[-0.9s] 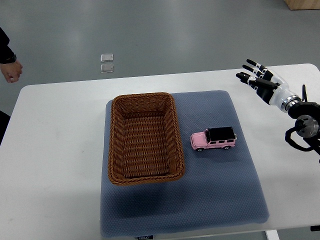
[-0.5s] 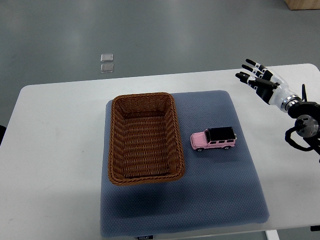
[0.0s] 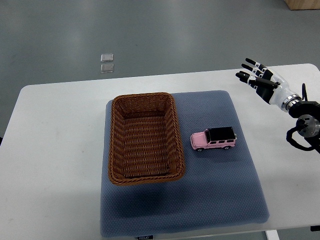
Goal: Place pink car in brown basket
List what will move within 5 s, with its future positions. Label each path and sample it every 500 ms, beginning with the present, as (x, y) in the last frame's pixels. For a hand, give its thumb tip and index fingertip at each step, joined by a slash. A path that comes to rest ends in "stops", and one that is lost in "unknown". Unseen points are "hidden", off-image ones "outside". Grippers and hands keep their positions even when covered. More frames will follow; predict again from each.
pink toy car: (214, 139) (214, 139) (214, 139) (214, 139) (214, 139) (214, 139) (214, 139) (214, 138) (215, 100) (158, 102) (138, 125)
right robot hand: (237, 74)/(246, 59) (242, 73)/(251, 58) (235, 79)/(242, 60) (217, 100)/(209, 71) (230, 124)/(206, 95) (227, 141)/(199, 117) (225, 147)/(201, 128) (227, 146)/(205, 128) (229, 109)/(206, 90) (171, 111)/(149, 91) (153, 131)/(130, 113)

